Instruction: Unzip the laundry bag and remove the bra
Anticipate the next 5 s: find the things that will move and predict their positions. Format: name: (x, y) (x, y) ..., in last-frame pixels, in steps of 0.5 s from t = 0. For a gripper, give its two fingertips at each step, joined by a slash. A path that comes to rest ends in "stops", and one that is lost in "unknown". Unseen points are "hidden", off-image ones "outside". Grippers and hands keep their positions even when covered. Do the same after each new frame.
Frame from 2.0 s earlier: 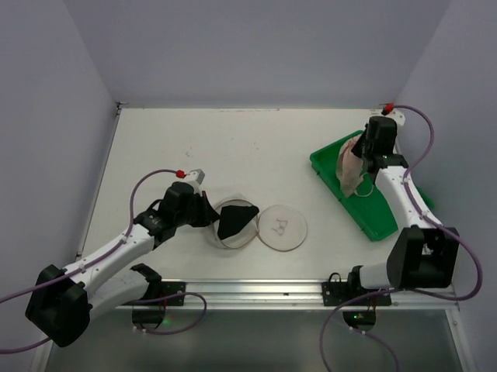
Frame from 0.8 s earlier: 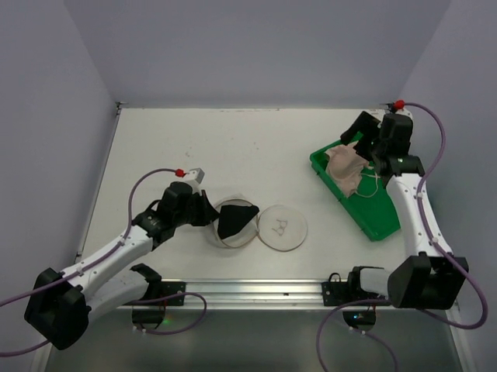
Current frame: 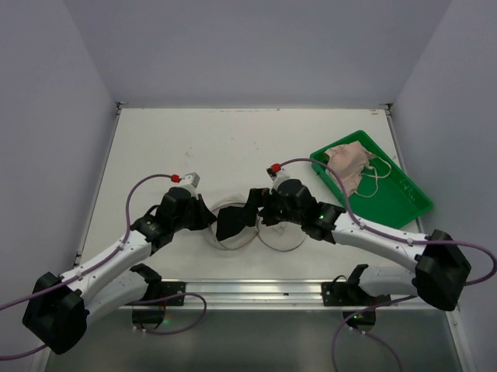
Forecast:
black bra: (235, 220) (235, 221) (233, 220) (232, 219) (232, 220) (231, 219) (222, 218) (273, 167) (351, 169) (367, 180) (369, 188)
robot's right gripper: (238, 215)/(258, 212) (230, 216)/(251, 217) (221, 213)/(240, 213) (214, 209)/(234, 210) (223, 224)/(235, 224) (227, 221)/(227, 221) (224, 225)/(224, 224) (256, 172)/(256, 172) (364, 163)/(365, 163) (372, 170)/(373, 170) (374, 173)/(381, 193)

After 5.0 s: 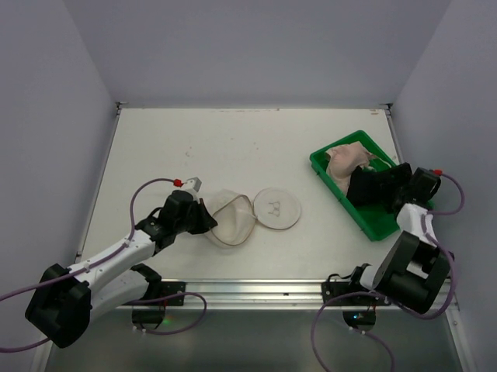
round white mesh laundry bag: (252, 215) (252, 215) (252, 215) (252, 215) (248, 214) (251, 206) (240, 210) (231, 220) stops
robot's left gripper: (216, 223)/(216, 223) (217, 222)/(217, 222) (216, 221)/(216, 221) (214, 221)/(214, 221) (213, 223)/(213, 223) (214, 223)/(214, 223) (217, 225)/(217, 225) (220, 226)/(220, 226) (220, 227)/(220, 227) (215, 226)/(217, 226) (207, 228)/(210, 227)
robot's right gripper: (375, 173)/(383, 194) (390, 169)/(404, 192) (305, 184)/(326, 193) (287, 207)/(306, 213) (291, 208)/(292, 208) (304, 195)/(304, 195) (283, 188)/(283, 188) (257, 199)/(257, 199) (223, 212)/(223, 212) (211, 224)/(211, 224) (211, 227)/(211, 227)

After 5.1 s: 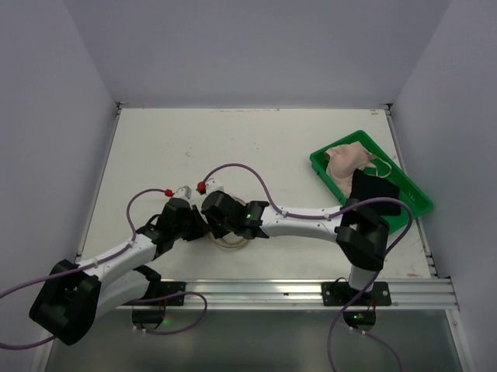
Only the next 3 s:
round white mesh laundry bag: (231, 222) (235, 220) (237, 220) (244, 218) stops
robot's left gripper: (207, 230)/(210, 229) (207, 228)/(211, 227) (194, 227)/(205, 223) (186, 218)/(207, 211) (167, 199)/(193, 192) (122, 188)/(152, 179) (96, 202)/(127, 192)
robot's right gripper: (211, 227)/(211, 227) (213, 230)/(213, 230) (215, 230)/(218, 229) (211, 219)/(229, 212) (280, 173)/(306, 173) (354, 184)/(383, 188) (363, 201)/(392, 203)

